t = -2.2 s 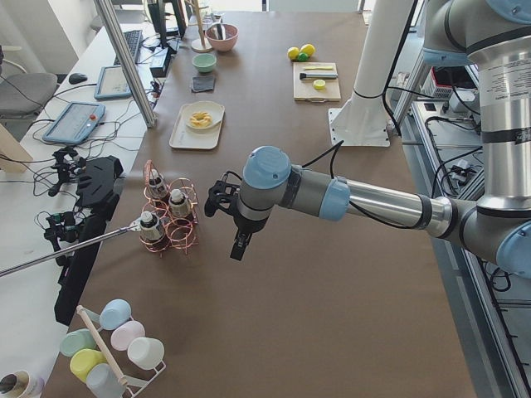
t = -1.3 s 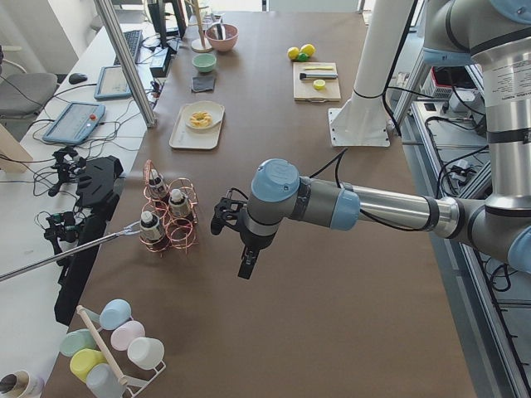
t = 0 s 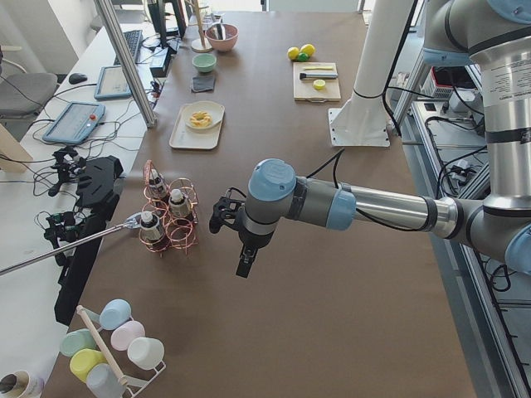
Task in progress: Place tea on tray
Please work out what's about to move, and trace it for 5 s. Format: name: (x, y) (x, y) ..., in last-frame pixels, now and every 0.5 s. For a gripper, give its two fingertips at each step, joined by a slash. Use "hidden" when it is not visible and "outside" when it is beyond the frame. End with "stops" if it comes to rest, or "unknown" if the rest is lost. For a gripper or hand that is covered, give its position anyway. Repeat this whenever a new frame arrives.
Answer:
long metal reacher rod: (70, 246) (69, 245) (56, 222) (37, 188) (36, 194) (35, 198) stops
robot's left gripper: (242, 273)/(252, 245) (244, 274)/(253, 246) (244, 275)/(253, 246) (244, 275)/(253, 247) (244, 277)/(254, 248) (239, 270)/(248, 241) (215, 231)/(223, 206) (202, 204)/(208, 180) (182, 204)/(188, 182) (176, 207)/(182, 187) (175, 206)/(180, 191)

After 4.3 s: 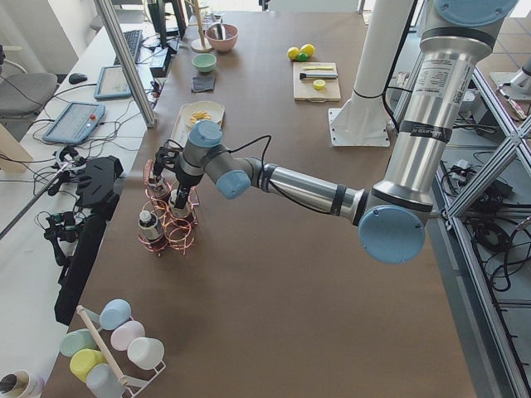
tea bottle with white cap: (181, 209) (179, 206) (177, 204) (176, 201) (178, 181) (207, 162) (234, 143) (252, 124) (268, 109) (269, 111) (271, 113)
robot's left gripper: (177, 207)/(183, 186) (175, 208)/(181, 189) (175, 201)/(178, 192) (168, 190)/(171, 182) (170, 171)/(173, 162) (206, 147)/(208, 139) (237, 120)/(237, 113) (262, 101)/(261, 95) (268, 97)/(267, 92) (273, 100)/(272, 95) (274, 102)/(273, 96)

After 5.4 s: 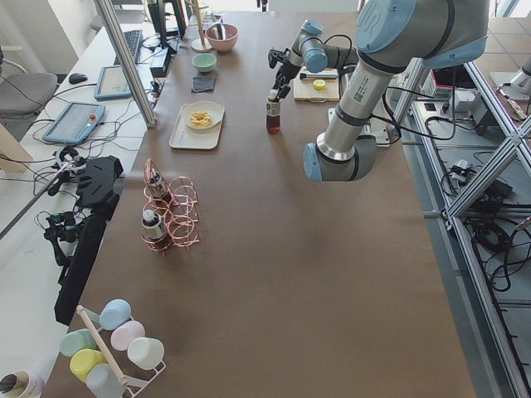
tea bottle with white cap: (273, 114) (273, 114) (273, 114) (273, 114) (273, 114) (273, 113) (259, 113) (236, 114) (215, 116) (199, 121) (192, 123)
robot's left gripper: (275, 102)/(274, 91) (267, 104)/(267, 90) (246, 122)/(250, 109) (222, 151)/(229, 135) (212, 176)/(222, 159) (213, 182)/(224, 165) (214, 182)/(224, 165) (214, 186)/(225, 167) (209, 214)/(223, 193) (206, 234)/(222, 211) (207, 238)/(223, 215)
robot's right gripper: (260, 13)/(255, 9) (248, 19)/(245, 14) (245, 50)/(243, 44) (267, 85)/(265, 78) (275, 98)/(274, 88) (273, 101)/(271, 92) (271, 100)/(271, 96) (248, 98)/(249, 93) (207, 103)/(208, 99) (188, 108)/(190, 103) (186, 109)/(188, 105)

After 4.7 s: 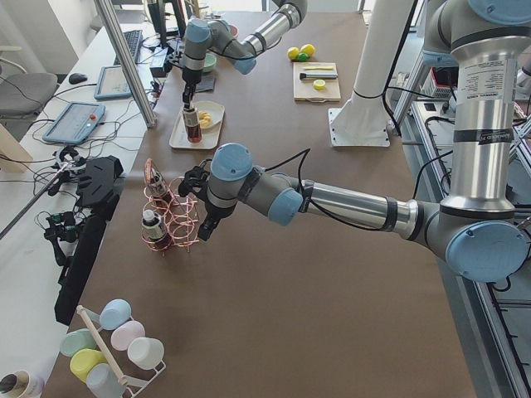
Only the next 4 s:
robot's left gripper: (206, 235)/(222, 212) (210, 240)/(225, 216) (215, 240)/(229, 216) (221, 245)/(233, 218) (231, 247)/(242, 219) (240, 244)/(250, 216) (250, 264)/(256, 234) (254, 281)/(258, 250) (249, 281)/(254, 250)
robot's right gripper: (186, 109)/(188, 104) (186, 110)/(188, 105) (186, 111)/(190, 100) (203, 93)/(206, 83) (224, 63)/(223, 54) (238, 25)/(234, 17) (250, 3)/outside (261, 1)/outside outside

